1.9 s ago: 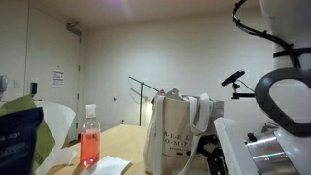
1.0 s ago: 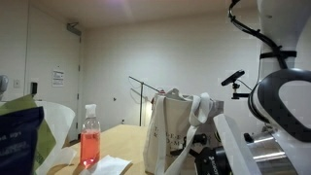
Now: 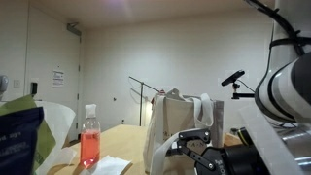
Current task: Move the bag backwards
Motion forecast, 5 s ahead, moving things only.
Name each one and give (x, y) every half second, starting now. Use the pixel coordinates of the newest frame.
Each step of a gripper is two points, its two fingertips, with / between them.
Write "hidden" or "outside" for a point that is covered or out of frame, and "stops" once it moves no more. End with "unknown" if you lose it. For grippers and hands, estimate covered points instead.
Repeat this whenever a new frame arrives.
gripper: outside/(164, 159) outside/(155, 129) (169, 130)/(175, 85) (161, 105)/(173, 67) (161, 105)/(173, 67) (167, 141)/(173, 100) outside/(185, 140) outside/(186, 141) outside/(183, 129) (169, 130)/(178, 88) (169, 112)/(182, 81)

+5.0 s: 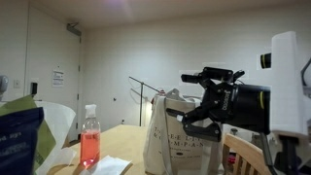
gripper: (169, 112)/(182, 81) (173, 129)/(183, 94) (186, 157)/(191, 124) outside/(193, 142) outside/(186, 150) outside/(184, 149) outside outside outside outside outside

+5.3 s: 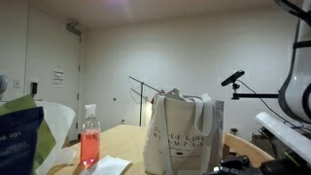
gripper: outside (180, 158)/(185, 132) (176, 141)/(186, 124) (177, 145)/(187, 127) (186, 171)/(192, 148) outside/(196, 158) (188, 161)/(197, 146) (189, 164)/(197, 147) (190, 165)/(198, 149) outside/(200, 157) outside/(203, 162)

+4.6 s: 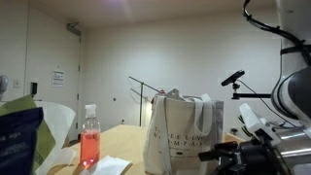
gripper: outside/(201, 159) outside/(204, 164) outside/(206, 166) (197, 173)/(207, 152) (195, 164)/(206, 146) (196, 168)/(206, 147) outside/(205, 153) outside/(202, 163) (192, 162)/(203, 143) (185, 167)/(194, 148) (169, 132)/(179, 123)

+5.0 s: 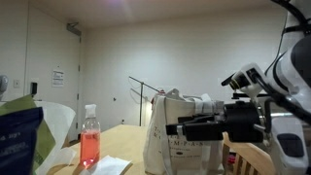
cream canvas tote bag: (184, 138) (184, 138) (184, 138) (184, 138) (184, 138) (184, 138) (184, 138) (184, 139) (184, 139) (174, 138) (164, 136)
gripper: (169, 132)/(179, 123) (164, 101)/(176, 97) (164, 93)/(178, 91) (164, 100)/(177, 97) (165, 98)/(179, 95) (167, 96)/(181, 94) (161, 105)/(176, 102) (156, 105)/(164, 103) (159, 103)/(159, 103) (155, 94)/(156, 94) (148, 84)/(149, 84)

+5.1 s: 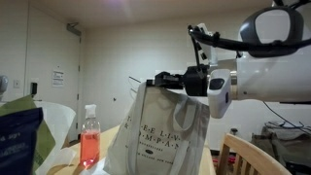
cream canvas tote bag: (161, 136) (162, 135) (163, 135) (160, 138) (151, 148) (142, 158) (147, 156) (145, 168) (142, 173) stops
gripper: (148, 85)/(148, 85) (153, 87)/(153, 87) (156, 88)/(157, 88) (149, 87)/(153, 89) (139, 105)/(154, 113) (143, 114)/(160, 120) (146, 93)/(162, 99) (146, 85)/(161, 93) (156, 81)/(169, 87) (171, 107)/(180, 104) (201, 164)/(204, 144)

